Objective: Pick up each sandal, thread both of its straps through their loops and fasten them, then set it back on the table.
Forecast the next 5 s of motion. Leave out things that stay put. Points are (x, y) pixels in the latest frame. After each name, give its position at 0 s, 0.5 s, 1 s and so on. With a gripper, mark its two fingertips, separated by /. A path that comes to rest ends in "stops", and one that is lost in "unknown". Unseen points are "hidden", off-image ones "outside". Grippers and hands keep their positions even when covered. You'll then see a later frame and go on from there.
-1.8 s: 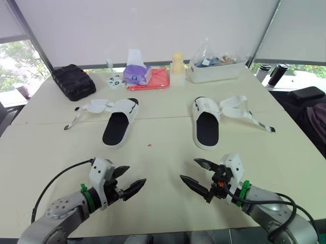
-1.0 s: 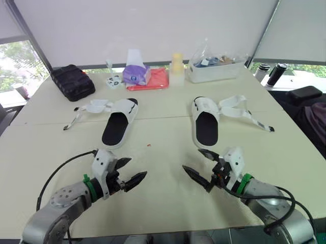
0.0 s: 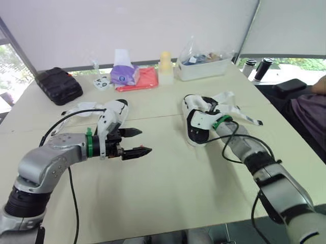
white and black sandal: (200, 118) (198, 118) (196, 122) (187, 147) (180, 161) (178, 164) (180, 164) (182, 164) stops
left gripper: (143, 132)/(152, 149) (138, 133)/(149, 150) (133, 134)/(145, 150) (128, 131)/(140, 147) (126, 132)/(137, 149) (130, 141)/(138, 154) (137, 151)/(141, 159) (144, 161)/(143, 164) (153, 171)/(151, 174) stops
right gripper: (201, 97)/(194, 109) (196, 99)/(193, 109) (189, 108)/(190, 115) (176, 142)/(178, 147) (167, 161)/(170, 163) (174, 157)/(176, 163) (191, 145)/(192, 159) (208, 133)/(207, 155) (206, 118)/(201, 139) (195, 114)/(191, 126) (195, 102)/(194, 107)

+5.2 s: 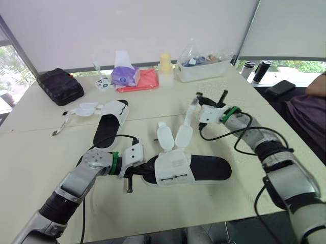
white and black sandal: (183, 164) (183, 164) (183, 167) (182, 169) (190, 170) (192, 170) (192, 170) (192, 167) stops
left gripper: (154, 169)/(152, 173) (154, 169)/(152, 172) (155, 169)/(153, 172) (154, 169)/(152, 173) (160, 174)/(158, 177) (161, 175)/(159, 178) (161, 172)/(159, 175) (161, 168)/(159, 171) (161, 165)/(159, 169) stops
right gripper: (197, 96)/(197, 99) (185, 118)/(188, 121) (180, 154)/(183, 157) (233, 109)/(216, 124) (201, 188)/(201, 178) (178, 206)/(185, 194) (174, 198)/(178, 195) (184, 169)/(187, 169) (188, 157)/(191, 157) (185, 158)/(188, 158) (185, 162)/(188, 162)

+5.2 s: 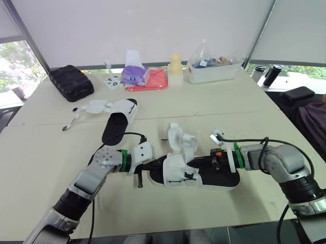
white and black sandal: (192, 167) (193, 167) (194, 172) (195, 173) (196, 174) (197, 174) (198, 173) (199, 172) (199, 173) (200, 175) (200, 176)
left gripper: (162, 165)/(160, 168) (162, 165)/(160, 168) (164, 165)/(161, 168) (166, 170)/(164, 174) (168, 176)/(166, 179) (171, 182)/(168, 185) (175, 186)/(172, 189) (175, 184)/(173, 187) (173, 177)/(171, 180) (172, 170)/(170, 173) (172, 169)/(170, 172)
right gripper: (186, 164)/(190, 163) (188, 163)/(191, 163) (186, 167)/(190, 166) (188, 172)/(191, 171) (189, 178)/(192, 177) (191, 183)/(194, 182) (211, 200)/(212, 191) (212, 203)/(213, 195) (201, 198)/(203, 196) (211, 224)/(213, 221) (227, 239)/(228, 235)

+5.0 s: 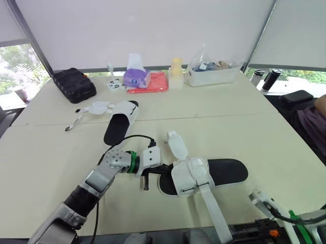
left gripper: (172, 169)/(170, 172) (173, 161)/(171, 164) (171, 160)/(169, 163) (165, 154)/(163, 156) (167, 166)/(165, 168) (172, 181)/(170, 184) (174, 181)/(171, 184) stops
right gripper: (227, 239)/(228, 235) (215, 223)/(217, 220) (205, 210)/(208, 209) (202, 196)/(204, 195) (200, 183)/(202, 184) (198, 171)/(199, 174) (205, 145)/(208, 147) (196, 153)/(199, 154) (192, 157)/(195, 157) (197, 153)/(200, 154) (199, 149)/(202, 151)

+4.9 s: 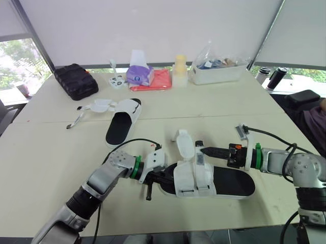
right gripper: (200, 150)/(203, 151) (196, 145)/(199, 147) (192, 141)/(195, 142) (186, 135)/(189, 138) (174, 123)/(178, 132) (173, 120)/(178, 130) (178, 136)/(182, 143) (183, 151)/(187, 156) (200, 152)/(200, 160) (233, 132)/(225, 153) (201, 206)/(204, 190)

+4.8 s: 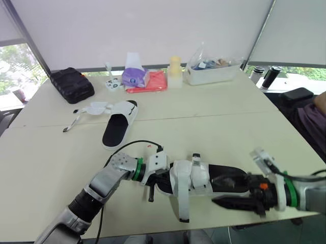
white and black sandal: (201, 180) (201, 180) (202, 181) (202, 180) (203, 178) (203, 179) (203, 179) (203, 179) (205, 182) (206, 185) (208, 187)
left gripper: (174, 180)/(171, 183) (174, 182)/(172, 186) (175, 182)/(172, 186) (176, 182)/(173, 186) (177, 182)/(174, 186) (177, 182)/(174, 186) (177, 182)/(174, 186) (177, 182)/(174, 186) (178, 184)/(175, 187) (179, 185)/(176, 188) (180, 186)/(177, 189)
right gripper: (211, 200)/(212, 181) (185, 216)/(191, 203) (180, 204)/(184, 204) (180, 186)/(183, 186) (179, 172)/(182, 172) (179, 174)/(182, 174) (191, 178)/(195, 174) (204, 181)/(208, 174) (203, 197)/(207, 188) (203, 213)/(206, 201) (196, 225)/(200, 210)

